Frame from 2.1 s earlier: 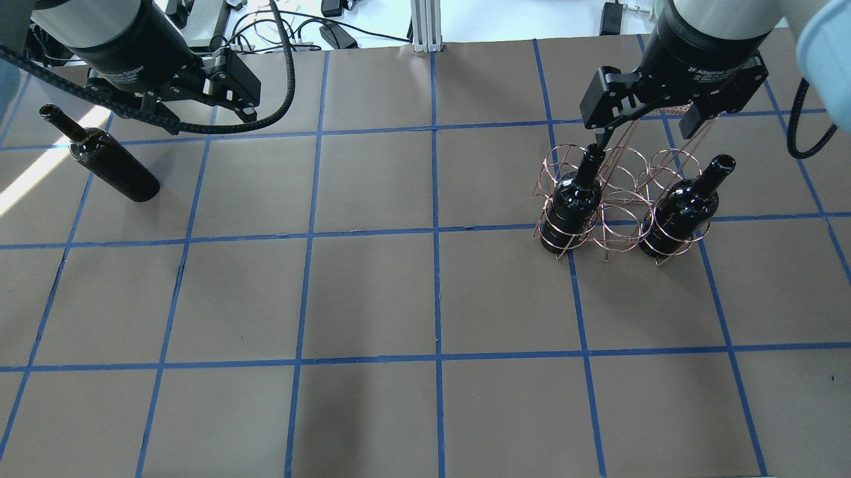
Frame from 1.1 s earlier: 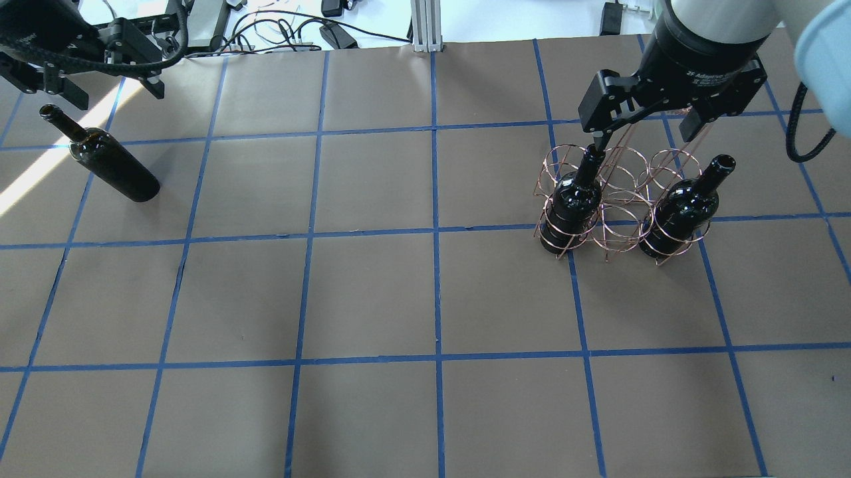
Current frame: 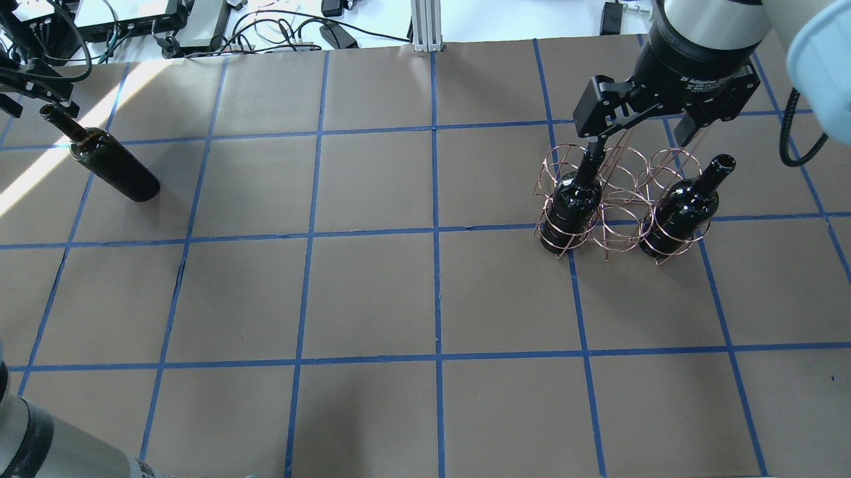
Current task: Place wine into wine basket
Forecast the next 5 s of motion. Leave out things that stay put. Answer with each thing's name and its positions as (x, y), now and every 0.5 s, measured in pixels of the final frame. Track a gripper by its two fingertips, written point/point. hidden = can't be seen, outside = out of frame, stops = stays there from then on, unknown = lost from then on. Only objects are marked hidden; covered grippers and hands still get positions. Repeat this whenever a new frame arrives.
dark wine bottle: (110, 161) (110, 161) (110, 161) (111, 159) (122, 158) (199, 185) (284, 222) (334, 245) (359, 258) (368, 266) (368, 266)
robot's left gripper: (20, 111)/(73, 111) (32, 103)/(78, 104) (53, 113)/(75, 113) (58, 119)/(76, 119) (65, 109)/(83, 109) (148, 136)/(168, 134) (262, 186)/(285, 182) (313, 215)/(336, 210) (340, 226)/(361, 220) (324, 223)/(369, 211) (222, 161)/(293, 151)
robot's right gripper: (595, 150)/(675, 142) (593, 150)/(673, 142) (583, 151)/(662, 144) (581, 152)/(660, 145) (581, 152)/(660, 145) (580, 152)/(660, 145) (580, 152)/(660, 145) (580, 152)/(659, 145) (581, 152)/(660, 145) (581, 153)/(660, 146) (572, 156)/(651, 149)

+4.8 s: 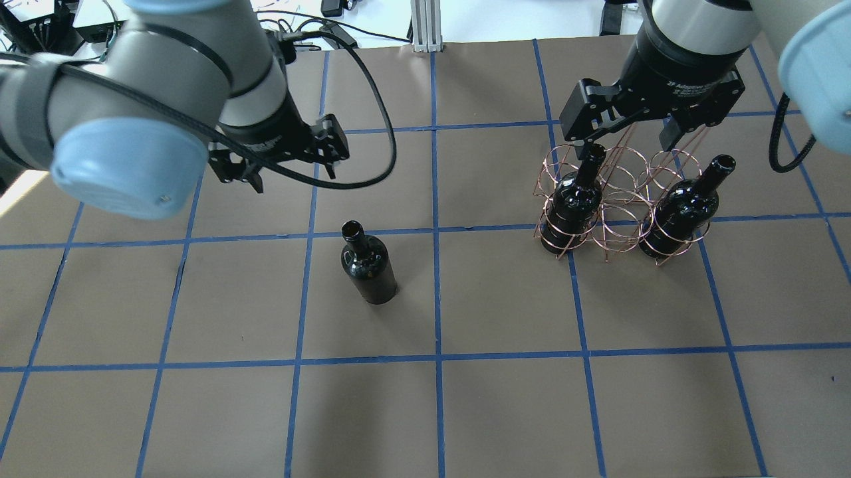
robot's left gripper: (261, 184)/(327, 171) (183, 135)/(261, 127) (179, 125)/(257, 120) (184, 124)/(262, 119) (201, 127)/(276, 122) (199, 127)/(273, 124) (197, 126)/(271, 123) (190, 124)/(265, 120) (182, 123)/(258, 118) stops
robot's right gripper: (580, 153)/(659, 146) (514, 174)/(594, 173) (410, 214)/(486, 218) (386, 218)/(460, 223) (385, 219)/(458, 224) (383, 223)/(455, 229) (356, 225)/(426, 231) (350, 225)/(418, 231) (347, 225)/(413, 231) (338, 221)/(402, 227) (334, 220)/(396, 227)

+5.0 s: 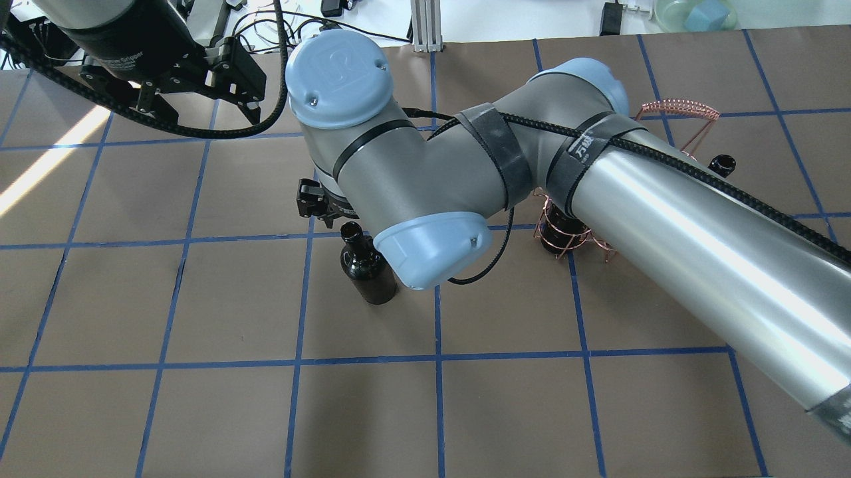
dark wine bottle: (368, 266) (368, 266) (368, 266) (368, 266) (368, 266) (368, 266) (368, 266) (361, 264) (356, 252) (446, 251) (535, 249)
robot's left gripper: (179, 123)/(255, 118) (170, 122)/(247, 116) (169, 122)/(245, 115) (159, 119)/(235, 110) stops
robot's right gripper: (334, 221)/(397, 227) (336, 224)/(396, 230) (340, 229)/(392, 234) (341, 236)/(378, 240) (342, 239)/(375, 242) (341, 243)/(372, 246) (338, 247)/(373, 251) (343, 248)/(365, 250) (345, 236)/(367, 238) (410, 216)/(434, 217) (532, 215)/(559, 213)

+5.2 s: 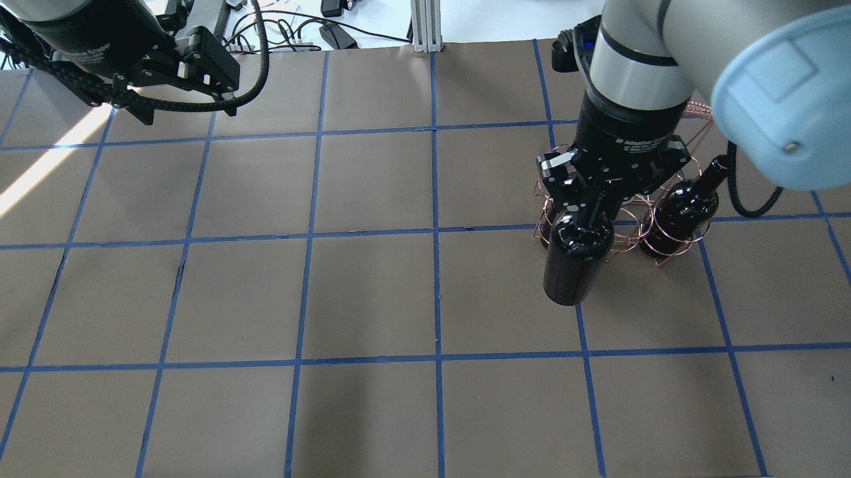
dark wine bottle: (578, 248) (618, 209) (655, 172) (650, 166) (651, 165) (647, 168) (643, 177) (638, 187) (633, 197) (628, 207) (629, 207)
robot's right gripper: (576, 218)/(603, 214) (660, 176)/(689, 174) (668, 140)/(695, 139) (665, 131)/(690, 131) (663, 136)/(688, 136) (660, 135)/(685, 135) (663, 141)/(688, 142) (660, 148)/(685, 149) (643, 169)/(665, 170) (635, 182)/(657, 182) (630, 165)/(668, 166)

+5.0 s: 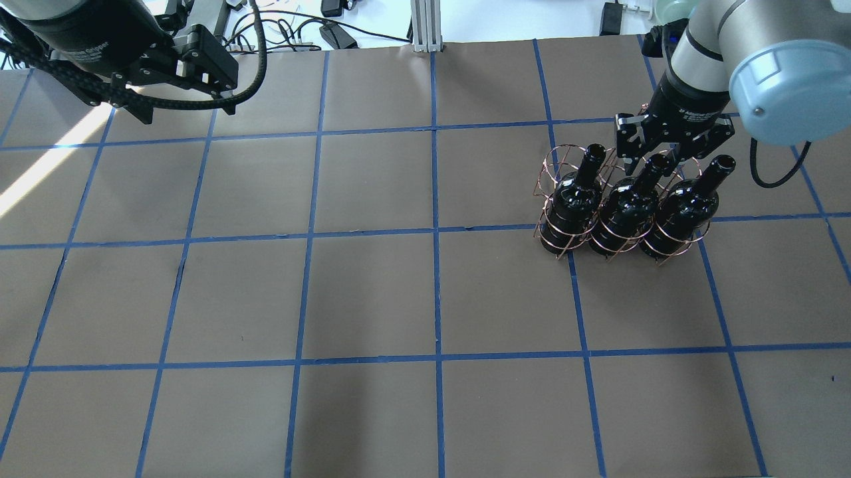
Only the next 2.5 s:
robot's right gripper: (630, 169)/(666, 170) (595, 118)/(669, 116) (547, 126)/(624, 120) (552, 123)/(628, 116) (576, 114)/(652, 109) (578, 116)/(655, 111)

